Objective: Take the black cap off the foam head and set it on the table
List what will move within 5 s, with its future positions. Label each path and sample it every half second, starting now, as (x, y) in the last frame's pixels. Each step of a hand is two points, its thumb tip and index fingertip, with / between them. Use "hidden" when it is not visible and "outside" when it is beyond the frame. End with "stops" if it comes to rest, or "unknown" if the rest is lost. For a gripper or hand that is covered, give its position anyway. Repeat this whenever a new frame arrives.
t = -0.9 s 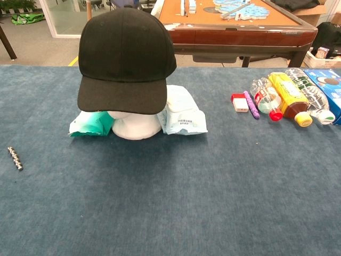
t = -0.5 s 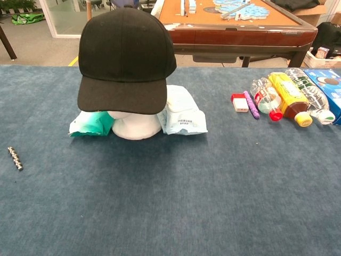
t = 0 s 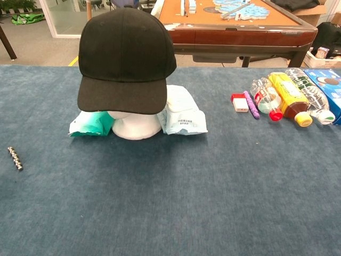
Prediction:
black baseball cap: (126, 61) (126, 61) (126, 61) (126, 61) (126, 61) (126, 61) (125, 59) (124, 59) (127, 50) (126, 47) (123, 38)
five-fingered robot hand: outside (25, 135)/(29, 106) (54, 130)/(57, 102) (82, 127)/(84, 100) (104, 125)/(106, 99) (116, 120)/(116, 94) (115, 108)/(110, 82) (110, 106)/(110, 74) (106, 91)/(110, 75) (102, 85)/(105, 72) (99, 70)/(102, 57)

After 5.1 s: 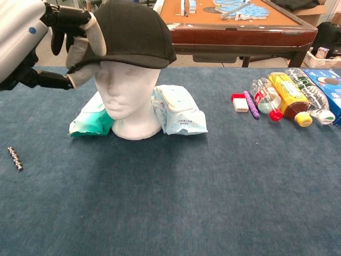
black baseball cap: (123, 36) (117, 24) (119, 21) (117, 20) (105, 19) (73, 22) (41, 37) (22, 65) (9, 94) (7, 124) (4, 127)
five-fingered robot hand: (99, 66)/(102, 54) (95, 26)/(97, 14) (96, 4)/(98, 0) outside outside outside outside outside outside outside outside

